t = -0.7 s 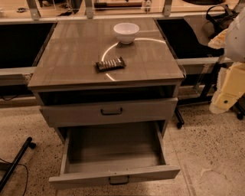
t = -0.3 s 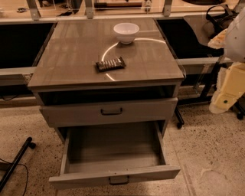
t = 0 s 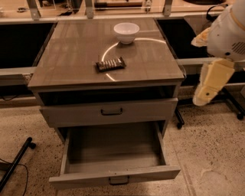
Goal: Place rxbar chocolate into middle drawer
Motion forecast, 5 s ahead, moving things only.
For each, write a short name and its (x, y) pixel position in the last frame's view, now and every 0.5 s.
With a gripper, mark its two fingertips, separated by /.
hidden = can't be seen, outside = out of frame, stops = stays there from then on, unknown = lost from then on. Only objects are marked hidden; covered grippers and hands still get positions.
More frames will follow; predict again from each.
dark chocolate rxbar: (111, 64) (111, 64) (111, 64) (111, 64) (111, 64) (111, 64) (111, 64) (111, 64) (110, 67) (110, 70) (113, 64)
robot gripper with yellow fingers: (198, 103)/(193, 43) (174, 93)/(169, 41) (158, 86)/(153, 40) (146, 82)/(140, 40) (134, 78)/(127, 39) (123, 79)/(118, 43) (116, 80)/(113, 47) (112, 82)/(109, 51) (110, 81)/(108, 58) (109, 78)/(108, 66) (111, 69)/(111, 61)

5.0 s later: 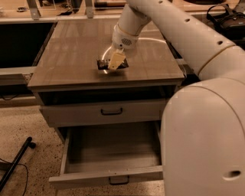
dark chocolate rxbar: (113, 64) (114, 62) (113, 74) (111, 87) (111, 94) (109, 115) (108, 129) (107, 139) (109, 145) (112, 149) (113, 149)
robot gripper with yellow fingers: (111, 69)/(111, 61) (113, 67)/(112, 60) (111, 81)/(110, 71) (109, 94)/(108, 82) (108, 101)/(108, 90) (106, 123)/(107, 112) (104, 137)/(105, 126) (104, 146)/(105, 136) (107, 152)/(108, 143) (110, 154)/(111, 146) (110, 155)/(111, 146)

